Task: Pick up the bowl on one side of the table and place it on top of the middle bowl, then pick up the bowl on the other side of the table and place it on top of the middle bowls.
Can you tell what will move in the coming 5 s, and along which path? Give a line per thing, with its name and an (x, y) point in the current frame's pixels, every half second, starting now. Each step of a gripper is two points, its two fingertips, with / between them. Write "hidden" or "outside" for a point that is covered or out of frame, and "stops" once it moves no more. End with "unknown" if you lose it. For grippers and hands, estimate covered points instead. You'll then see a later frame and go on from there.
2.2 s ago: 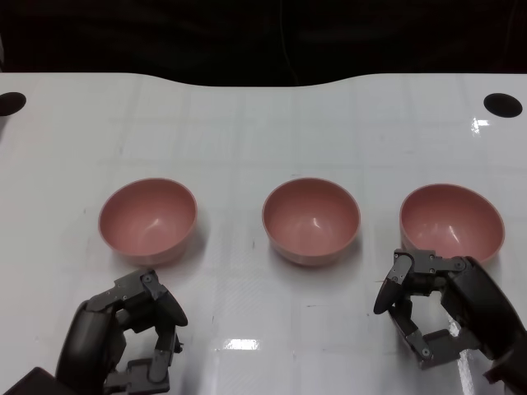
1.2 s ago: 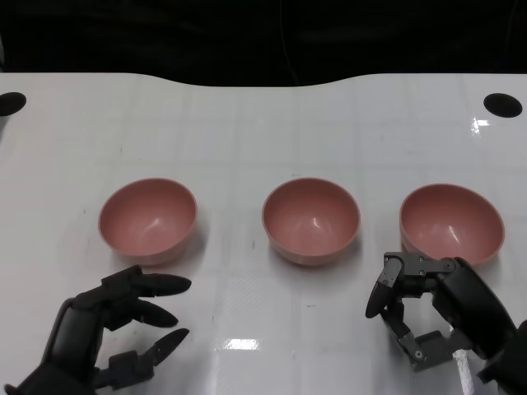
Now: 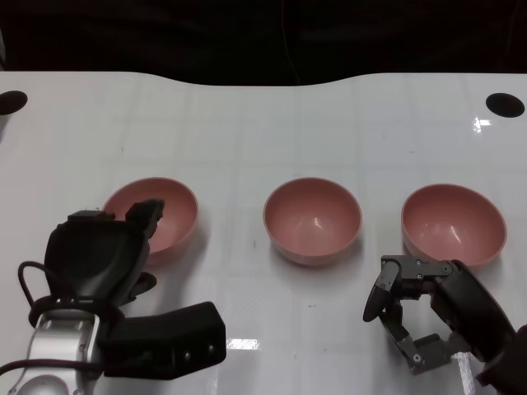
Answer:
pink bowl: (149, 221) (148, 222) (144, 222) (141, 218) (141, 214) (141, 209) (164, 192) (203, 166) (242, 171) (280, 184) (303, 199)
left gripper: (156, 279)/(162, 203) (158, 274)/(162, 214) (162, 279)/(164, 233) (166, 277)/(166, 239) (169, 266)/(169, 233) (172, 256)/(172, 228) (193, 240)/(194, 211) (226, 220)/(229, 188) (258, 224)/(264, 191) (289, 234)/(299, 200) (309, 245)/(317, 211)

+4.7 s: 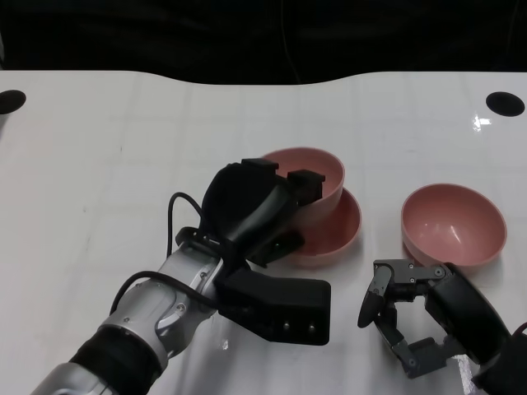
pink bowl: (296, 189) (307, 206) (311, 214) (313, 217) (313, 214) stops
left gripper: (302, 239)/(313, 203) (314, 249)/(319, 216) (311, 257)/(326, 196) (302, 267)/(326, 190) (285, 279)/(317, 205) (276, 285)/(314, 213) (266, 272)/(301, 191) (232, 275)/(261, 210) (175, 300)/(212, 290) (149, 311)/(179, 329) (148, 314)/(174, 332)
right gripper: (376, 318)/(361, 327) (374, 320)/(359, 330) (373, 321)/(358, 331) (373, 323)/(357, 333) (372, 328)/(357, 338) (371, 331)/(357, 340) (371, 326)/(357, 335) (374, 319)/(359, 329) (378, 314)/(362, 323) (391, 290)/(366, 268) (424, 262)/(399, 185)

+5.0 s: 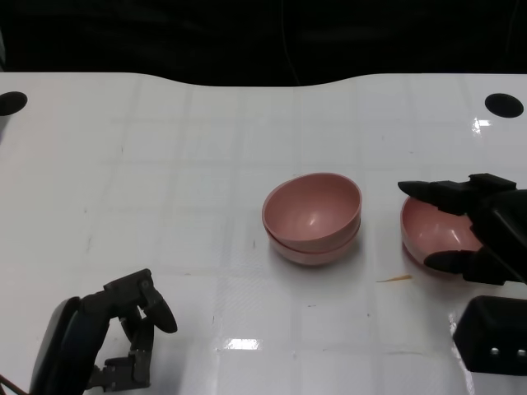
pink bowl: (453, 229) (454, 226) (456, 223) (425, 205) (373, 178) (322, 150) (311, 165) (310, 189) (310, 199) (310, 210) (310, 208)
left gripper: (148, 314)/(174, 332) (151, 316)/(175, 333) (154, 319)/(176, 335) (156, 321)/(178, 336) (158, 322)/(179, 336) (160, 324)/(181, 337) (163, 325)/(184, 338) (166, 326)/(186, 339) stops
right gripper: (424, 262)/(399, 185) (433, 263)/(408, 200) (442, 265)/(417, 215) (417, 252)/(396, 210) (371, 229)/(354, 191) (324, 206)/(312, 173) (317, 220)/(301, 187) (320, 240)/(297, 203) (325, 250)/(294, 199) (329, 261)/(291, 195) (341, 280)/(304, 207)

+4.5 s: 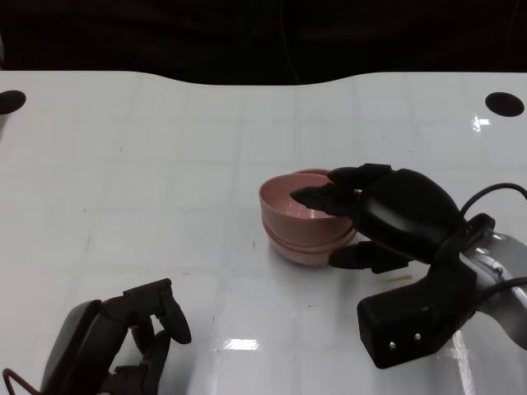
right gripper: (329, 261)/(291, 195) (341, 280)/(304, 207) (352, 299)/(318, 219) (364, 318)/(331, 231) (373, 324)/(343, 264) (375, 320)/(345, 266) (373, 318)/(344, 265) (388, 304)/(366, 304) (407, 311)/(392, 321) (407, 314)/(392, 323) (404, 318)/(390, 329)

